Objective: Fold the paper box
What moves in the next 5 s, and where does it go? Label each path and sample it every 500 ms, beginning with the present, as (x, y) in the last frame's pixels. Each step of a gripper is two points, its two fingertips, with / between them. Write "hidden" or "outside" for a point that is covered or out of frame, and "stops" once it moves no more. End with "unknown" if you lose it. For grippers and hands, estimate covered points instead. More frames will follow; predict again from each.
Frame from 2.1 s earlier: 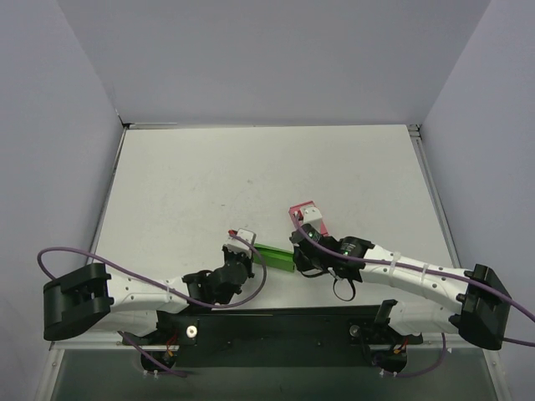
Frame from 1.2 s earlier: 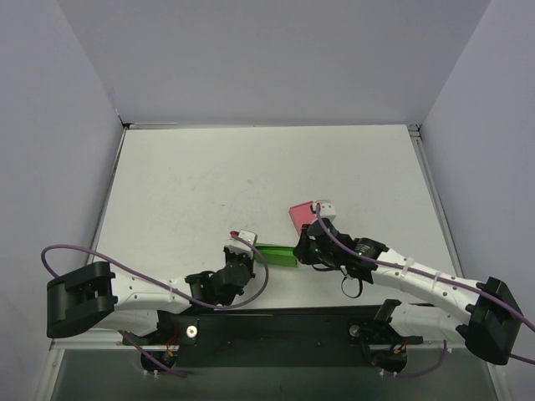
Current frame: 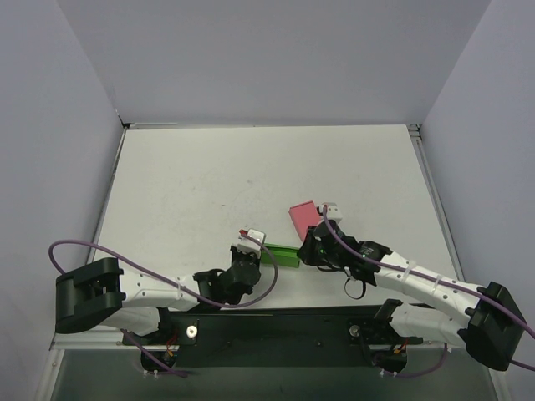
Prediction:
green paper box: (279, 255) (282, 256) (284, 257) (284, 257) (284, 257) (285, 259) (286, 261) (289, 262) (293, 261) stops
robot's left gripper: (256, 248)/(257, 248) (260, 249)/(260, 249) (261, 249)/(262, 249) (261, 249)/(262, 250) (261, 249)/(262, 250) (262, 251)/(263, 251) (262, 255)/(263, 256) (265, 255)/(266, 255) (270, 253)/(270, 254) (272, 250)/(272, 250) (272, 250)/(272, 250)
robot's right gripper: (298, 253)/(298, 253) (301, 256)/(305, 256) (294, 245)/(309, 246) (299, 248)/(312, 251) (301, 250)/(310, 252) (304, 249)/(307, 250) (305, 252)/(307, 253) (307, 252)/(321, 256) (309, 253)/(319, 256) stops

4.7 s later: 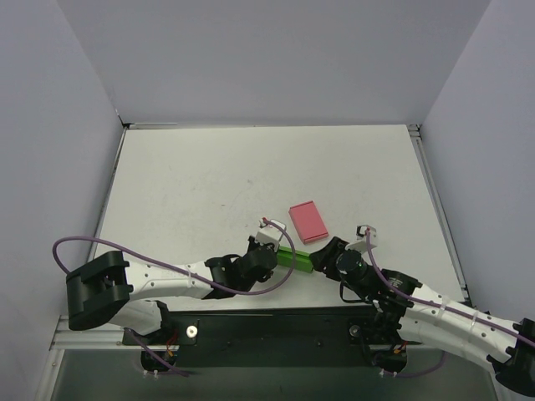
green paper box: (293, 259) (293, 259) (294, 258) (296, 257) (295, 257) (292, 258) (288, 259) (285, 259) stops
robot's left gripper: (272, 250)/(272, 250) (272, 250)/(272, 250) (271, 250)/(273, 250) (269, 253)/(278, 259) (266, 258)/(276, 266) (258, 247)/(276, 262) (272, 234)/(287, 244) (283, 240)/(292, 246) (285, 241)/(291, 246) (279, 242)/(286, 245) (269, 246)/(284, 253)
robot's right gripper: (311, 256)/(321, 259) (311, 258)/(321, 261) (312, 258)/(319, 261) (312, 258)/(318, 261) (313, 259)/(319, 262) (307, 259)/(323, 261) (295, 273)/(299, 272) (289, 275)/(293, 274) (287, 272)/(291, 270) (285, 268)/(289, 266) (284, 267)/(294, 262)

